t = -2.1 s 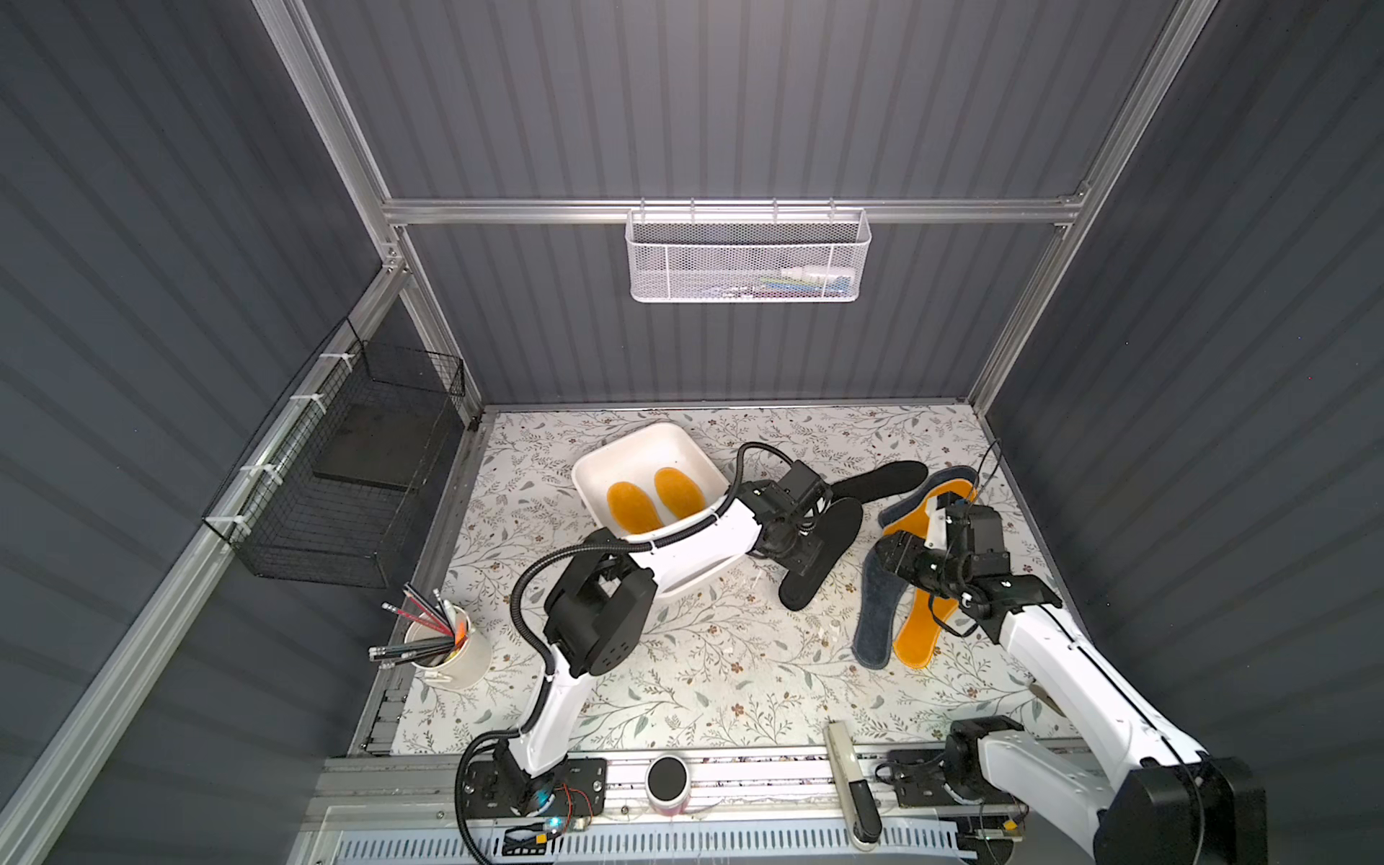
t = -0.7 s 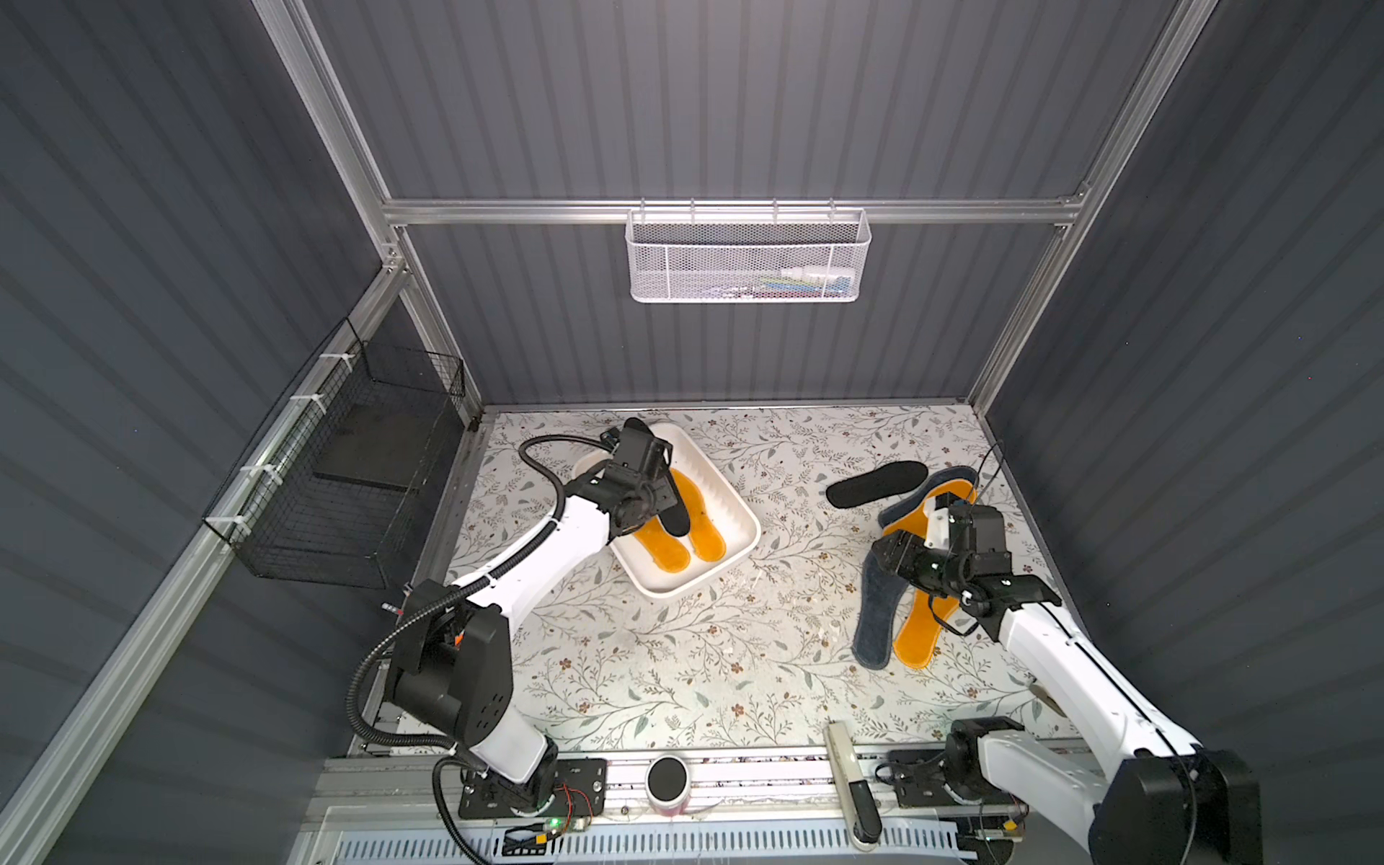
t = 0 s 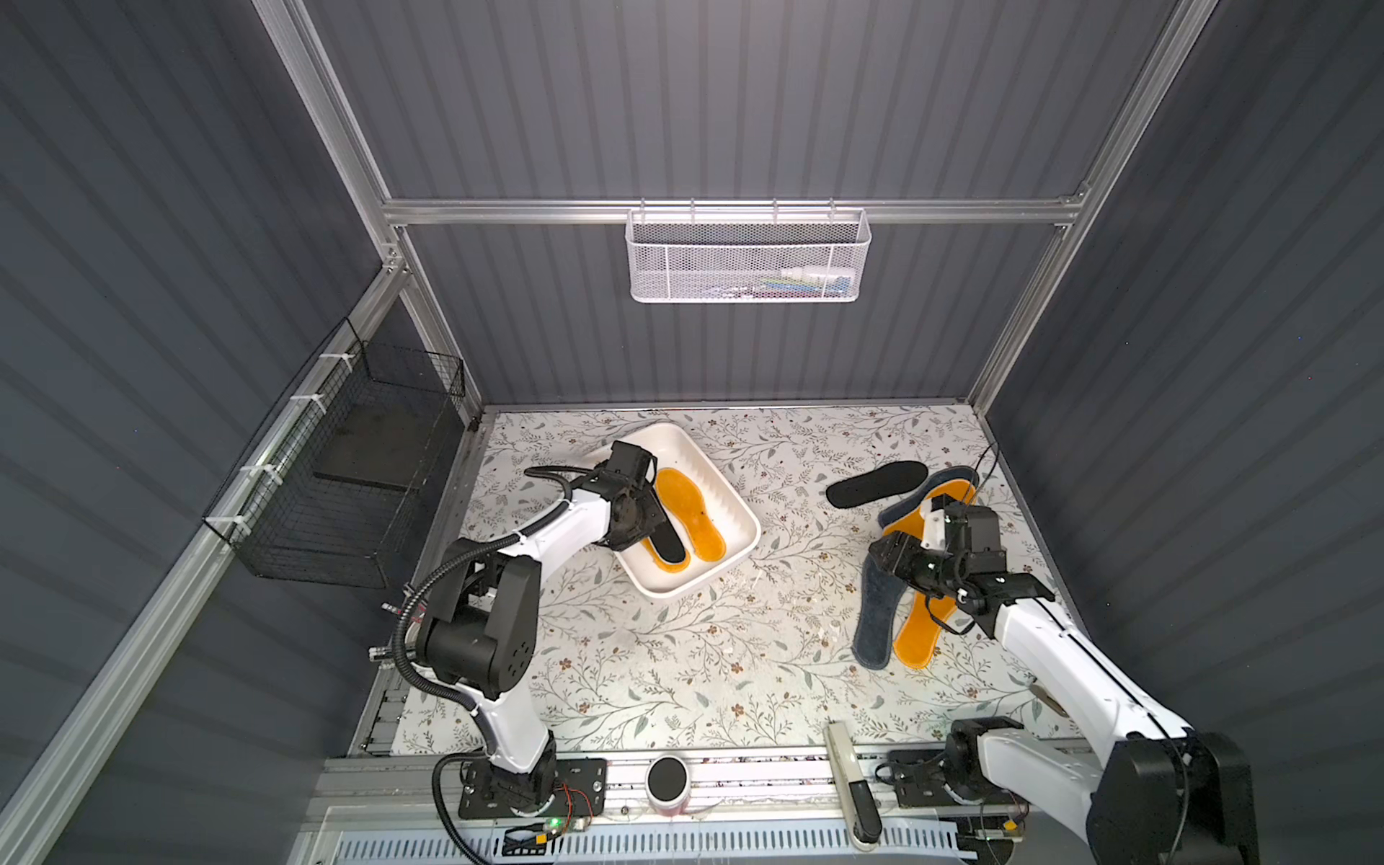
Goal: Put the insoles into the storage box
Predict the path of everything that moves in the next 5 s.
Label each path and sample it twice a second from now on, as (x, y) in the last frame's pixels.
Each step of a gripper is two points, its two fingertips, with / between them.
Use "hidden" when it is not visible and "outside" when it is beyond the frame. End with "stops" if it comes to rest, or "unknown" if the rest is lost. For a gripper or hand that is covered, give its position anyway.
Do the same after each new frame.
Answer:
robot's left gripper: (645, 527)/(645, 527) (644, 529)/(645, 529) (641, 534)/(641, 533) (640, 536)/(643, 535) (633, 536)/(645, 529) (641, 514)/(671, 495) (666, 496)/(704, 474) (673, 499)/(708, 477) stops
robot's right gripper: (871, 548)/(896, 562) (870, 548)/(895, 561) (870, 549)/(895, 563) (870, 549)/(895, 564) (868, 547)/(893, 561) (862, 530)/(888, 546) (835, 462)/(856, 480) (816, 485)/(837, 503) (800, 523)/(821, 538) (827, 502)/(848, 522) (848, 499)/(863, 523)

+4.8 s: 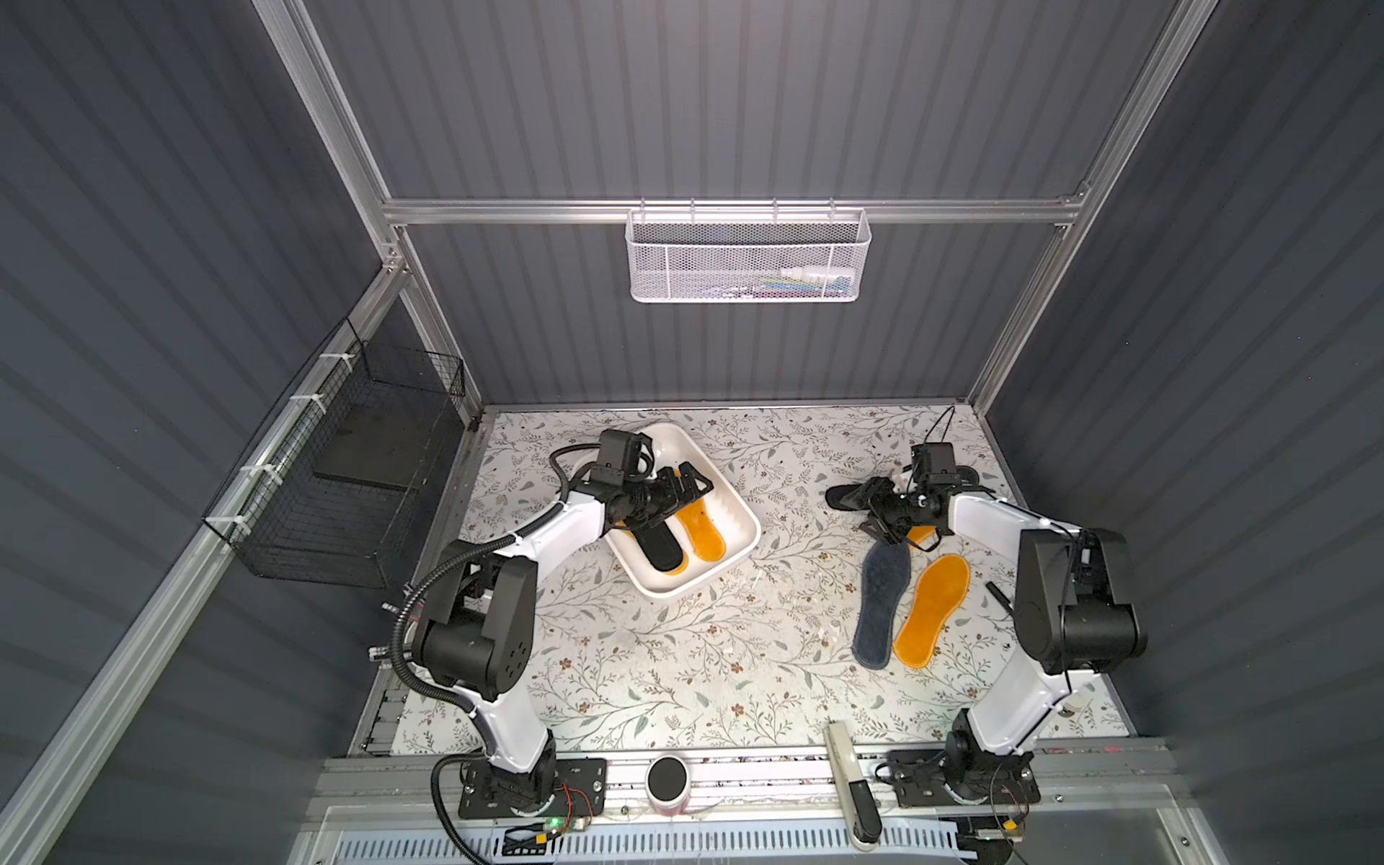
black insole: (876, 491) (876, 493) (876, 493) (876, 493) (875, 492) (870, 483) (857, 461) (794, 484) (750, 504) (739, 507) (736, 508)
robot's left gripper: (675, 508)/(710, 486) (676, 508)/(711, 486) (676, 513)/(711, 490) (677, 515)/(712, 493) (677, 515)/(712, 492) (677, 515)/(712, 493) (675, 512)/(711, 491) (683, 483)/(717, 466) (692, 493)/(720, 484) (715, 507)/(735, 506) (720, 505)/(729, 505)
robot's right gripper: (842, 501)/(859, 525) (854, 506)/(865, 527) (863, 503)/(872, 521) (864, 504)/(868, 514) (866, 506)/(866, 507) (860, 500)/(860, 500) (854, 483)/(855, 483) (797, 509)/(798, 509) (761, 536)/(762, 536) (749, 533)/(749, 533) (748, 532)/(748, 532)

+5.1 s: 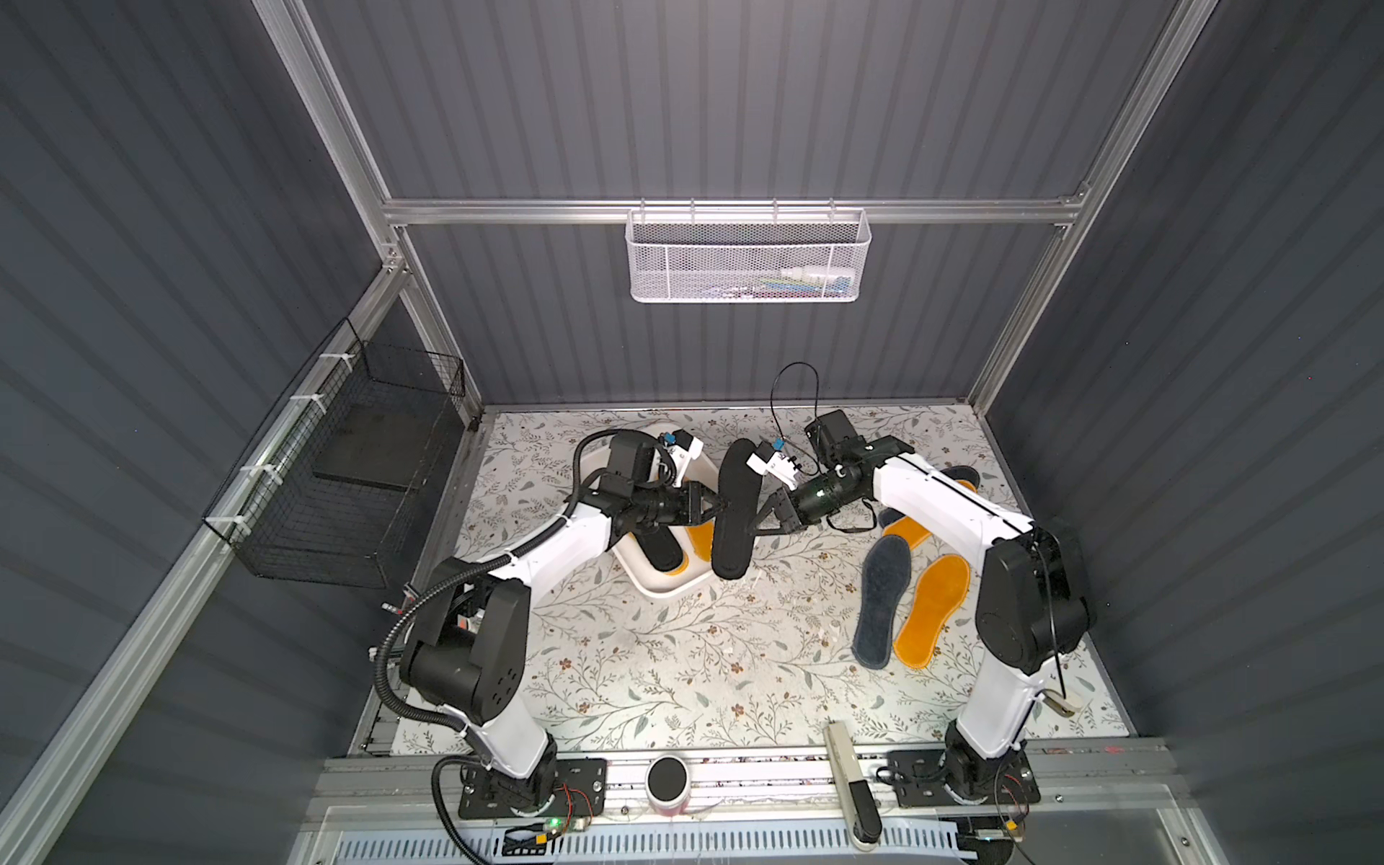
black insole: (735, 508) (736, 506) (735, 503) (716, 496) (688, 491) (691, 497) stops
robot's left gripper: (722, 506)/(730, 506) (727, 505)/(728, 505) (722, 504)/(722, 503) (708, 500)/(709, 500) (676, 494)/(677, 494) (675, 501)/(676, 501) (675, 505)/(675, 504) (673, 505)/(677, 501) (669, 509)/(681, 497) (667, 475)/(695, 450) (686, 469)/(716, 442)
robot's right gripper: (748, 533)/(748, 532) (749, 531)/(749, 531) (745, 523)/(750, 522) (741, 508)/(751, 506) (759, 492)/(770, 490) (767, 499)/(778, 497) (767, 501)/(777, 499) (768, 501)/(778, 501) (769, 500)/(779, 500) (792, 500)/(810, 502) (846, 581)/(878, 595)

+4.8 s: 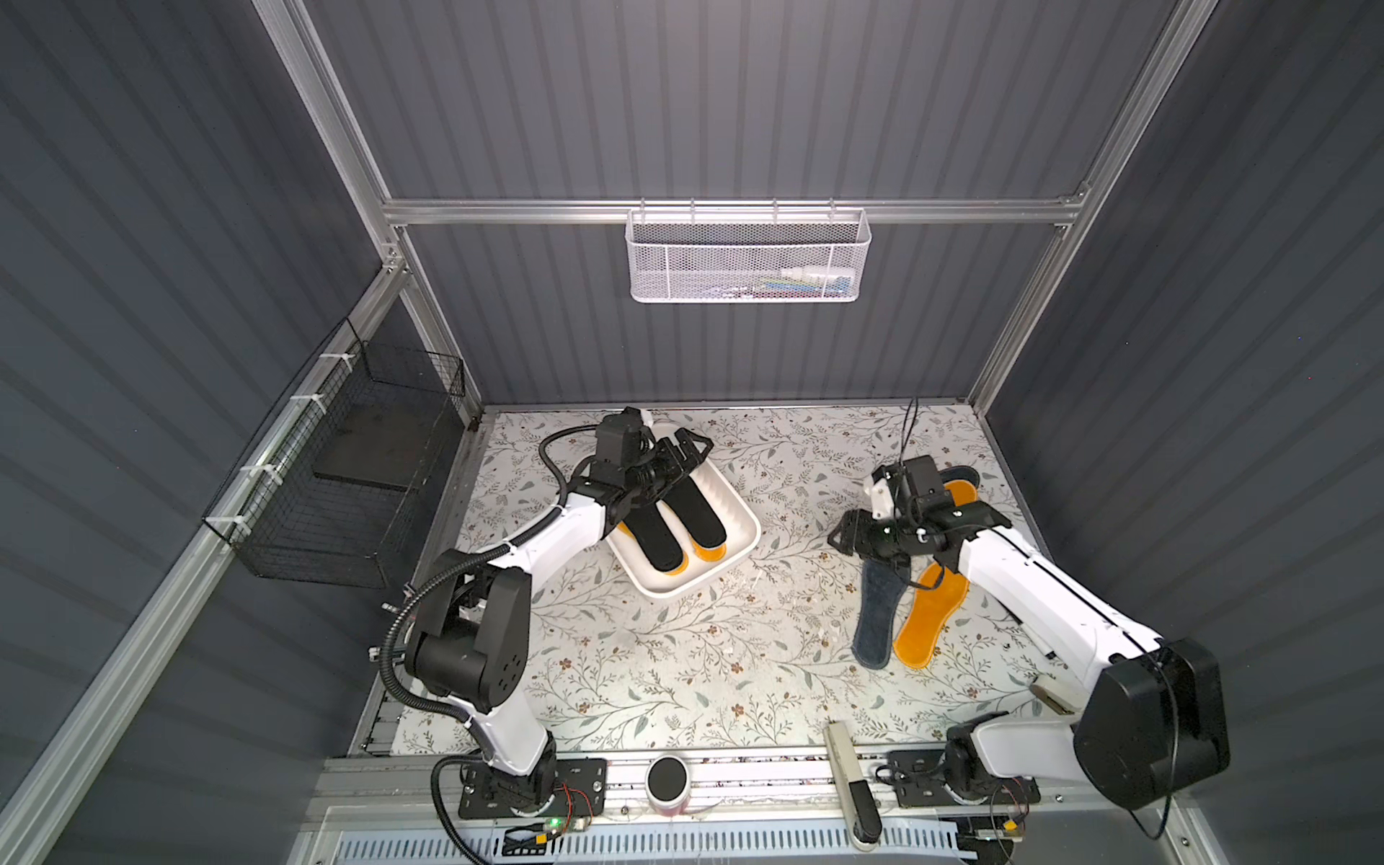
blue-grey insole: (880, 601) (855, 599) (831, 597) (811, 595) (811, 595) (811, 595) (812, 590) (815, 584) (817, 544) (782, 484) (748, 469)
robot's left gripper: (679, 470)/(710, 443) (689, 472)/(718, 446) (689, 477)/(718, 451) (689, 478)/(718, 452) (689, 478)/(718, 452) (689, 479)/(718, 453) (689, 480)/(718, 453) (689, 481)/(718, 455) (688, 480)/(719, 456) (670, 461)/(708, 455) (684, 488)/(726, 495)
robot's right gripper: (828, 538)/(855, 548) (845, 593)/(878, 607) (799, 588)/(828, 600) (780, 584)/(807, 589) (817, 582)/(846, 591) (811, 591)/(836, 598) (812, 591)/(824, 594) (816, 589)/(819, 590) (819, 558)/(821, 558) (781, 476)/(784, 476) (738, 477)/(741, 477)

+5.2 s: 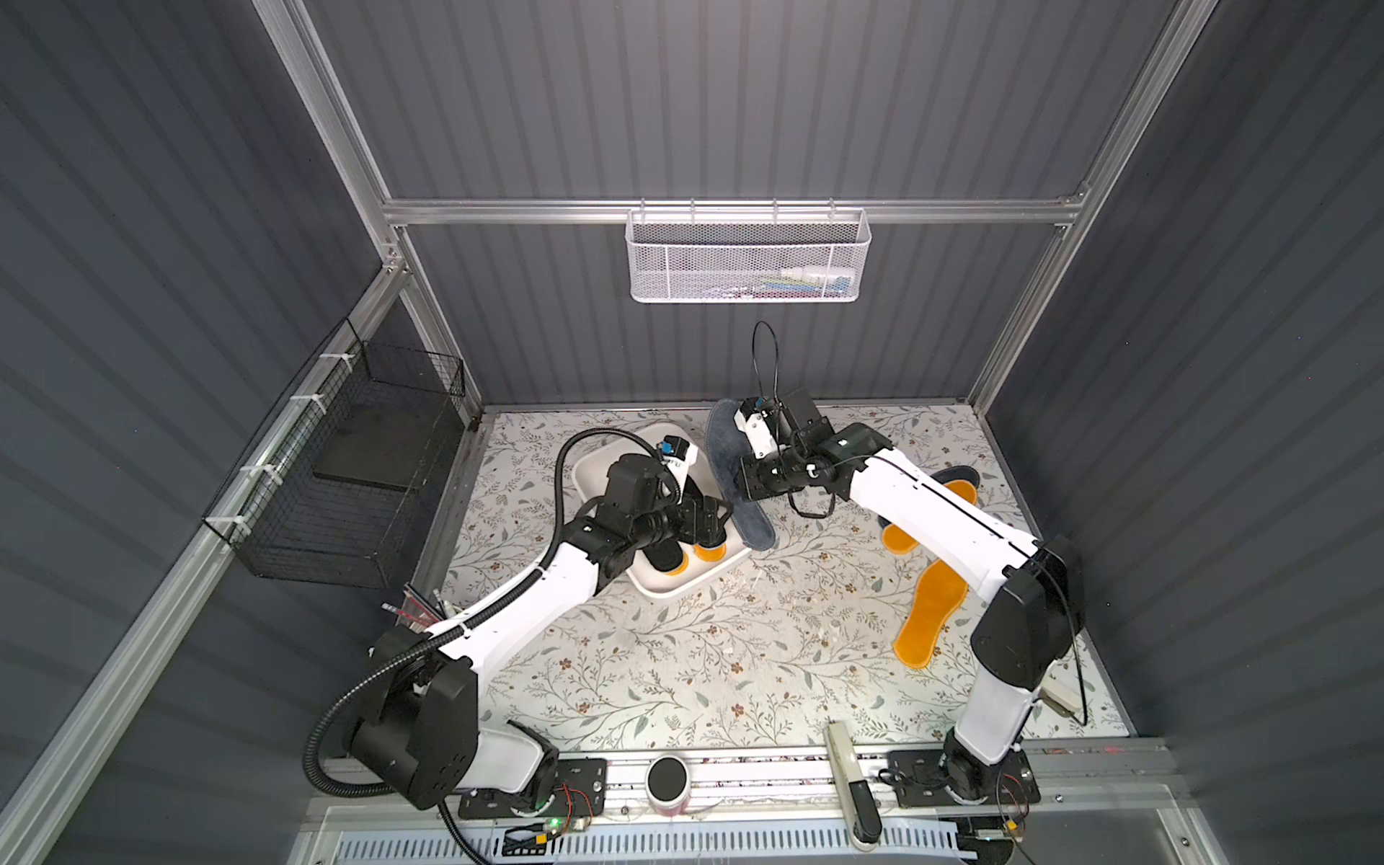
blue-grey insole: (737, 474) (736, 475) (734, 476) (733, 477) (731, 478) (720, 485) (681, 484) (657, 491) (653, 507) stops
robot's left gripper: (691, 499)/(732, 508) (704, 492)/(730, 496) (712, 487)/(731, 488) (712, 486)/(721, 486) (716, 484)/(720, 484) (715, 484)/(716, 484) (690, 492)/(691, 491) (649, 492)/(650, 491) (648, 497)/(649, 496) (652, 509)/(653, 508) (651, 510)/(652, 509)

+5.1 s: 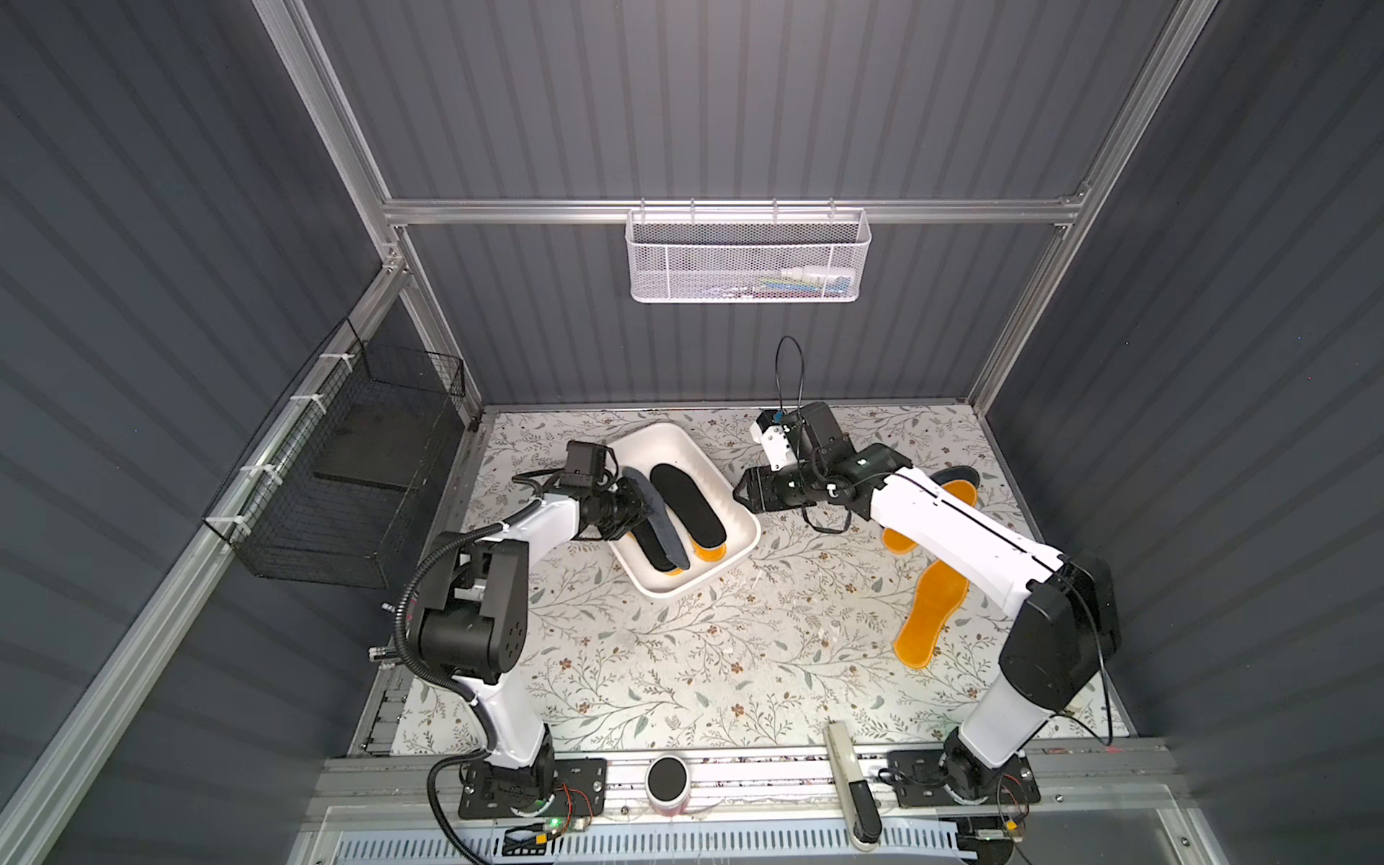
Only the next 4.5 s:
robot's left gripper: (650, 511)/(651, 510) (642, 515)/(646, 511) (639, 518)/(645, 512) (631, 523)/(642, 512) (626, 521)/(641, 507) (626, 502)/(658, 473) stops
robot's right gripper: (733, 495)/(757, 492) (735, 499)/(758, 496) (735, 498)/(758, 496) (735, 498)/(758, 496) (743, 497)/(768, 496) (797, 501)/(835, 508) (862, 498)/(899, 517) (856, 496)/(891, 518) (864, 496)/(899, 518) (867, 492)/(903, 515)

